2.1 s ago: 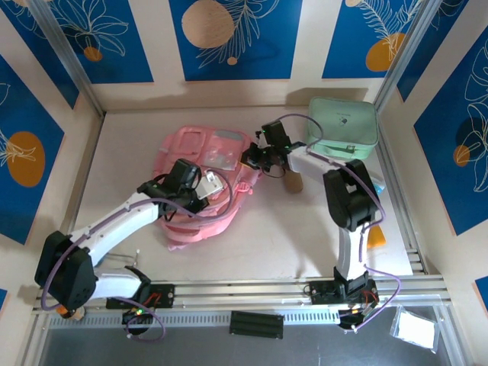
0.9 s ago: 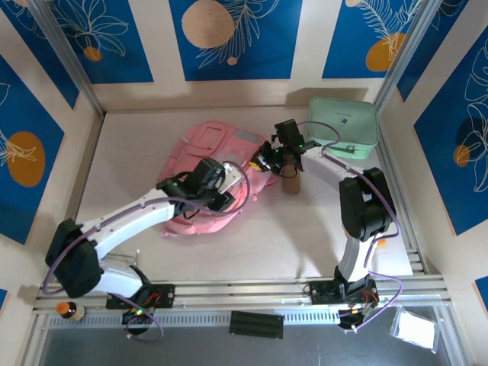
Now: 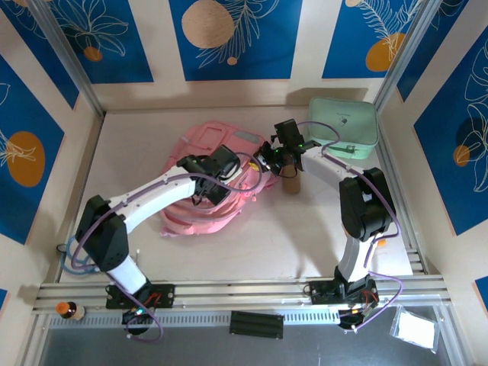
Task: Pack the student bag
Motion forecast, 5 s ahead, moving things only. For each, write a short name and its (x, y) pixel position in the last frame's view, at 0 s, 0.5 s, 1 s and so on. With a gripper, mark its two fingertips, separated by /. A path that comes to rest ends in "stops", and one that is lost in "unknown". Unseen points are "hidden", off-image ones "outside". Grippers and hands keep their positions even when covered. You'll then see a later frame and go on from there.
pink backpack: (213, 177) (211, 177) (211, 177) (212, 177) (214, 175) (221, 170) (224, 166) stops
robot's left gripper: (210, 185)/(219, 194) (212, 187)/(213, 188) (211, 182)/(212, 182) (211, 181)/(212, 182) (221, 179)/(222, 179) (213, 167)/(227, 168) (202, 167)/(220, 177) (223, 165)/(233, 180) (229, 171)/(229, 171) stops
robot's right gripper: (251, 165)/(251, 165) (252, 165)/(262, 170) (235, 188)/(243, 185) (239, 187)/(239, 187) (237, 193)/(238, 193) (244, 189)/(244, 189) (255, 172)/(255, 172) (254, 173)/(254, 173) (254, 172)/(254, 172) (242, 187)/(243, 187) (256, 173)/(265, 175)

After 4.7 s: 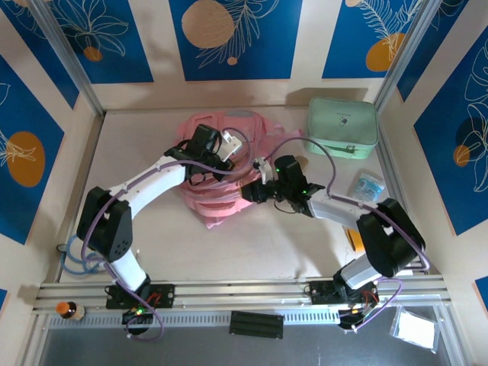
robot's left gripper: (230, 166)/(231, 166) (228, 170)/(228, 171) (228, 171)/(228, 171) (227, 171)/(228, 171) (227, 171)/(227, 171) (222, 168)/(228, 172) (216, 187)/(229, 189) (223, 194)/(234, 194) (226, 192)/(232, 192) (220, 196)/(220, 196) (208, 198)/(209, 198)
robot's right gripper: (241, 189)/(245, 187) (254, 162)/(263, 169) (245, 168)/(250, 174) (246, 167)/(251, 173) (248, 167)/(253, 173) (246, 170)/(247, 171) (239, 171)/(240, 172) (239, 171)/(239, 172) (239, 171)/(239, 172) (241, 171)/(241, 171) (249, 168)/(254, 174)

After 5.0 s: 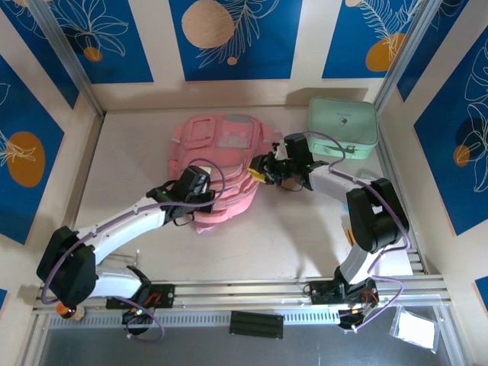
pink backpack: (217, 166) (227, 168) (230, 168) (230, 168) (230, 168) (230, 168) (226, 168) (222, 169) (219, 169) stops
robot's left gripper: (208, 198)/(209, 198) (238, 201)/(239, 201) (247, 202)/(247, 202) (247, 202)/(248, 202) (231, 207)/(231, 207) (204, 207)/(204, 208) (192, 195)/(193, 195) (189, 183)/(189, 183) (166, 187)/(172, 187) (143, 178)/(170, 171) (156, 169)/(181, 162)
robot's right gripper: (248, 168)/(253, 174) (258, 169)/(267, 179) (258, 180)/(263, 186) (261, 183)/(265, 188) (265, 181)/(265, 182) (267, 181)/(267, 181) (268, 181)/(269, 182) (269, 181)/(269, 181) (253, 183)/(257, 185) (288, 170)/(305, 178) (292, 176)/(314, 184)

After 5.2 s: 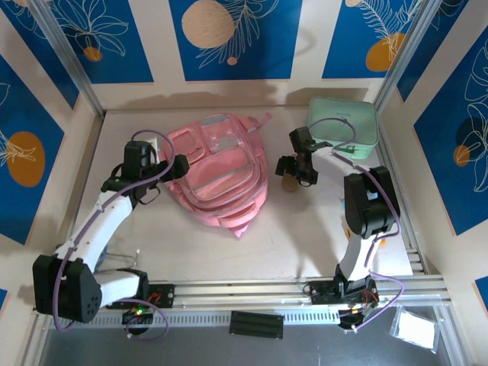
pink backpack: (217, 169) (217, 169) (217, 169) (217, 169) (217, 169) (217, 169) (226, 172) (230, 171) stops
brown glasses case: (294, 173) (294, 173) (297, 172) (297, 172) (298, 171) (298, 170) (279, 166) hidden hidden hidden hidden
robot's left gripper: (158, 169)/(183, 163) (161, 170)/(186, 164) (193, 163)/(216, 168) (216, 181)/(229, 194) (219, 184)/(225, 194) (222, 184)/(222, 184) (224, 162)/(224, 162) (232, 149)/(232, 149) (234, 139)/(235, 139) stops
robot's right gripper: (284, 173)/(306, 178) (287, 180)/(301, 182) (289, 178)/(304, 182) (290, 178)/(304, 183) (289, 178)/(302, 183) (289, 176)/(301, 183) (270, 173)/(281, 178) (244, 171)/(255, 177) (230, 156)/(243, 166) (235, 165)/(239, 168) (237, 165)/(242, 170)

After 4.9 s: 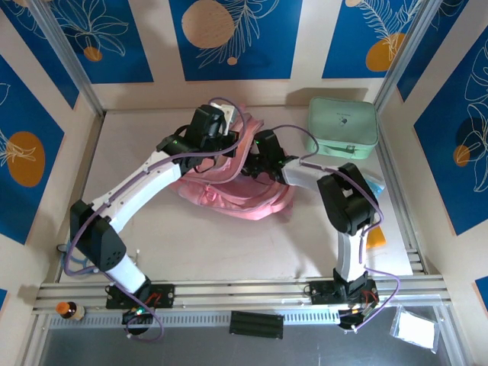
pink backpack: (233, 169) (233, 169) (234, 168) (234, 168) (234, 168) (234, 168) (233, 167) (229, 159) stops
robot's left gripper: (234, 137)/(234, 137) (248, 149)/(249, 150) (231, 166)/(246, 165) (192, 199)/(198, 192) (200, 195)/(204, 187) (204, 188)/(207, 184) (207, 184)/(207, 184) (218, 181)/(218, 181) stops
robot's right gripper: (229, 160)/(233, 164) (278, 157)/(286, 166) (280, 150)/(293, 160) (268, 153)/(282, 162) (265, 155)/(279, 164) (253, 166)/(267, 173) (245, 174)/(261, 181) (247, 145)/(264, 149) (246, 176)/(261, 177) (229, 192)/(239, 191) (232, 190)/(238, 189)

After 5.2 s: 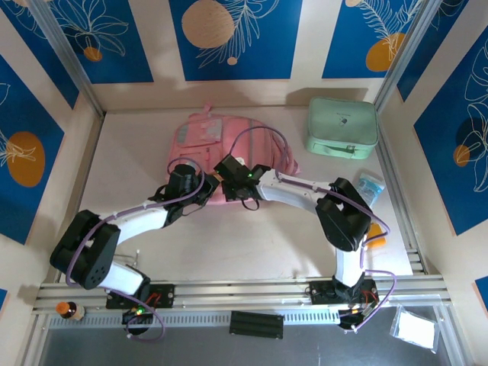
pink backpack: (228, 159) (228, 159) (228, 159) (228, 159) (228, 159) (228, 159) (228, 159) (227, 159) (223, 159) (218, 159) (215, 159)
robot's left gripper: (219, 182)/(219, 182) (219, 182)/(219, 181) (220, 182)/(220, 182) (219, 182)/(220, 182) (219, 182)/(219, 182) (219, 182)/(219, 182) (219, 182)/(219, 182) (218, 183)/(218, 183) (211, 183)/(212, 182) (195, 177)/(196, 175) (185, 192)/(190, 183)
robot's right gripper: (234, 190)/(238, 189) (250, 189)/(256, 188) (246, 187)/(252, 186) (245, 191)/(252, 189) (250, 189)/(255, 188) (249, 191)/(257, 188) (250, 190)/(256, 188) (260, 187)/(263, 187) (261, 185)/(263, 184) (253, 184)/(254, 184) (220, 196)/(221, 196)

